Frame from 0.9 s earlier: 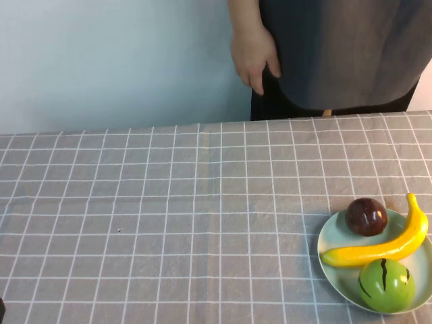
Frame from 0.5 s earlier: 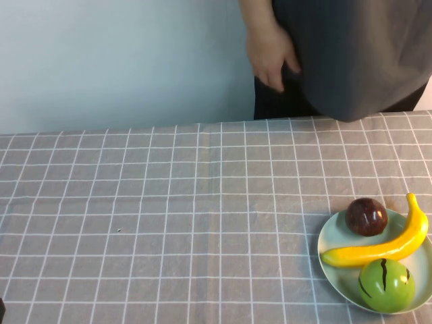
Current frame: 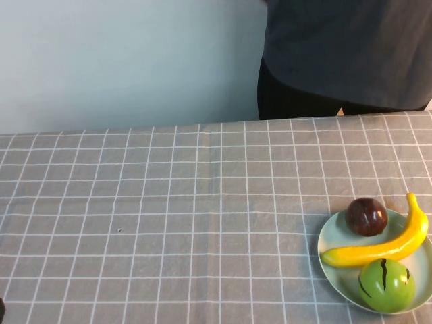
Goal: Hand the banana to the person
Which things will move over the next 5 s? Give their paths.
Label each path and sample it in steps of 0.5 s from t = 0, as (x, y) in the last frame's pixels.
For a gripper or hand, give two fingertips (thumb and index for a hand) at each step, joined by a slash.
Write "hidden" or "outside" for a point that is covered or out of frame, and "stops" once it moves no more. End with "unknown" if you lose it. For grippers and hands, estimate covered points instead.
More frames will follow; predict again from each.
yellow banana: (384, 246) (384, 246) (384, 246) (384, 246) (384, 246) (384, 246) (384, 246) (382, 247) (384, 236) (385, 196) (341, 129)
green striped toy watermelon: (387, 286) (387, 286) (387, 286) (387, 286) (387, 286) (387, 286) (387, 286) (389, 287) (382, 284) (370, 279) (368, 280)
person's hand: outside outside outside outside outside outside outside outside outside (224, 134)/(271, 182) (226, 141)/(276, 190)
robot's right gripper: outside outside outside outside (417, 248)/(423, 227) (431, 264)/(419, 230) (420, 268)/(403, 238) (414, 272)/(399, 245) (421, 258)/(411, 240) (401, 241)/(404, 218) (399, 151)/(409, 127)

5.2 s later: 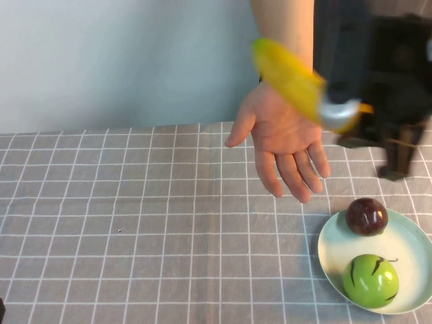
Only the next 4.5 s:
yellow banana: (313, 96) (280, 122) (281, 117) (287, 112) (289, 108) (291, 110) (294, 111) (295, 115) (299, 110) (302, 105)
green striped toy watermelon: (371, 281) (381, 284) (375, 282) stops
person's hand: (227, 145)/(279, 196) (211, 135)/(265, 160) (207, 130)/(260, 150) (231, 113)/(263, 138) (249, 118)/(271, 128) (259, 119)/(276, 132) (269, 118)/(280, 137) (268, 123)/(282, 145) (270, 118)/(285, 141) (272, 113)/(288, 135)
robot's right gripper: (344, 139)/(347, 114) (304, 148)/(302, 127) (304, 137)/(307, 97) (388, 118)/(393, 112) outside outside outside outside outside outside

